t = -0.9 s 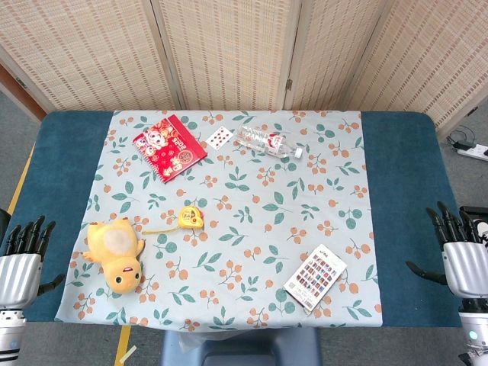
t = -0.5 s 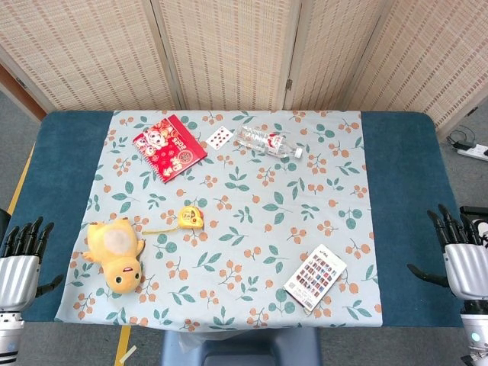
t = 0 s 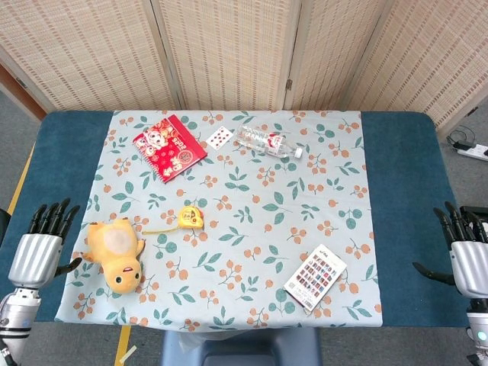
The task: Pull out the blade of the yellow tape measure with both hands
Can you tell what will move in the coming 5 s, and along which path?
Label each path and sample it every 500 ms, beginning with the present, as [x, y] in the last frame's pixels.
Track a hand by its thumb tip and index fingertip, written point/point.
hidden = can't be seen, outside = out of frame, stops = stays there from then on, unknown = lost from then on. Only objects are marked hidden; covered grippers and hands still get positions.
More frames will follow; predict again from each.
yellow tape measure: [191, 218] [191, 218] [191, 218] [191, 218] [191, 217] [191, 214] [205, 214] [230, 214] [248, 215] [255, 216] [259, 215]
left robot hand: [80, 259]/[79, 206] [133, 241]/[143, 193] [163, 237]/[176, 193] [182, 233]/[192, 196] [188, 228]/[196, 199] [188, 226]/[194, 201] [203, 226]/[208, 201] [228, 228]/[233, 200] [246, 229]/[252, 200] [255, 230]/[258, 201] [259, 228]/[261, 200]
right robot hand: [413, 263]/[435, 208] [411, 260]/[431, 204] [410, 259]/[429, 204] [412, 259]/[432, 204] [416, 261]/[435, 206] [416, 262]/[435, 207] [393, 257]/[402, 202] [332, 250]/[334, 195] [288, 240]/[288, 185] [274, 230]/[275, 175] [267, 229]/[267, 174]

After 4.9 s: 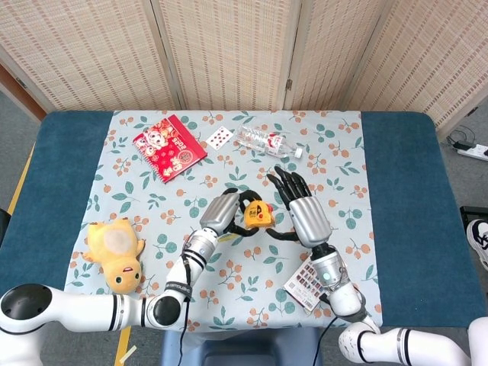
yellow tape measure: [258, 215] [260, 214] [260, 210] [262, 209] [258, 207] [258, 205] [258, 203] [253, 200] [240, 199] [225, 198] [208, 196]
left robot hand: [258, 229]/[261, 200] [260, 227]/[261, 199] [259, 225]/[261, 197] [260, 223]/[261, 195] [257, 222]/[258, 193] [257, 219]/[258, 190] [257, 217]/[258, 189] [251, 214]/[251, 186] [239, 213]/[238, 186] [223, 211]/[222, 185] [207, 209]/[205, 184]
right robot hand: [267, 230]/[268, 175] [265, 225]/[267, 172] [270, 221]/[272, 170] [274, 220]/[276, 169] [280, 211]/[282, 167] [283, 205]/[282, 174] [283, 202]/[281, 193] [286, 203]/[284, 200] [297, 202]/[295, 199] [317, 199]/[315, 196] [354, 193]/[351, 189]

